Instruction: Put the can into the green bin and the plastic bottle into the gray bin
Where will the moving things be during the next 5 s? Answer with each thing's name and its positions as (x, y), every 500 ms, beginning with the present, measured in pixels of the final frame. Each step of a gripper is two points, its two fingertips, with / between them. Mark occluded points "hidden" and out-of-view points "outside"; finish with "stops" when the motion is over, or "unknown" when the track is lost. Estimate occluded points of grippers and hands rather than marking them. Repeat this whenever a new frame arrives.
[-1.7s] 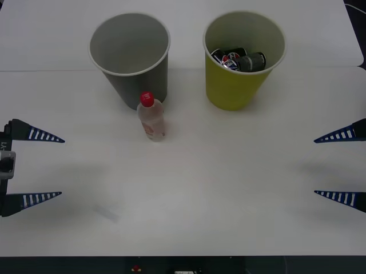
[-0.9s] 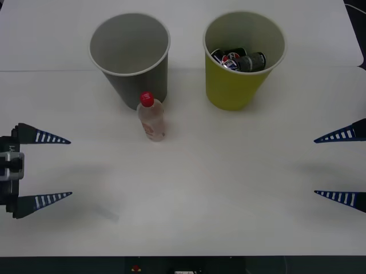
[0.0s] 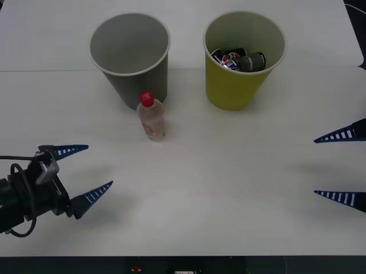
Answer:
plastic bottle with red cap: (152, 117) (152, 117) (152, 117) (152, 117) (152, 117) (152, 117) (152, 117) (151, 117) (150, 116) (149, 119) (137, 136)
robot's left gripper: (109, 183)/(87, 149) (123, 174)/(93, 150) (133, 159)/(98, 143) (144, 149)/(110, 136) (154, 138)/(120, 128) (159, 131)/(125, 122) (165, 125)/(132, 116) (169, 121)/(137, 112) (160, 118)/(147, 114) (157, 121)/(150, 118) (148, 139)/(141, 135)

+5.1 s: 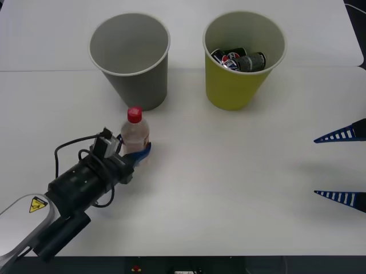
plastic bottle with red cap: (136, 139) (118, 132) (95, 119) (67, 90) (72, 56) (79, 25) (99, 37) (119, 50) (134, 62) (124, 62) (136, 54)
robot's left gripper: (146, 140)/(139, 135) (132, 141)/(127, 136) (108, 130)/(101, 125) (77, 102)/(69, 95) (77, 62)/(70, 55) (89, 33)/(83, 27) (112, 21)/(106, 16) (119, 21)/(111, 15) (135, 33)/(108, 9) (114, 53)/(91, 23) (80, 95)/(64, 57)

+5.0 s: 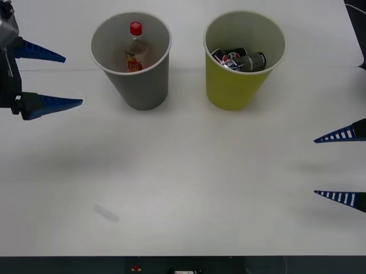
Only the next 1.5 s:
plastic bottle with red cap: (136, 54) (126, 62) stops
robot's left gripper: (80, 95)/(64, 57) (56, 136)/(45, 92) (43, 166)/(38, 119) (37, 181)/(36, 134)

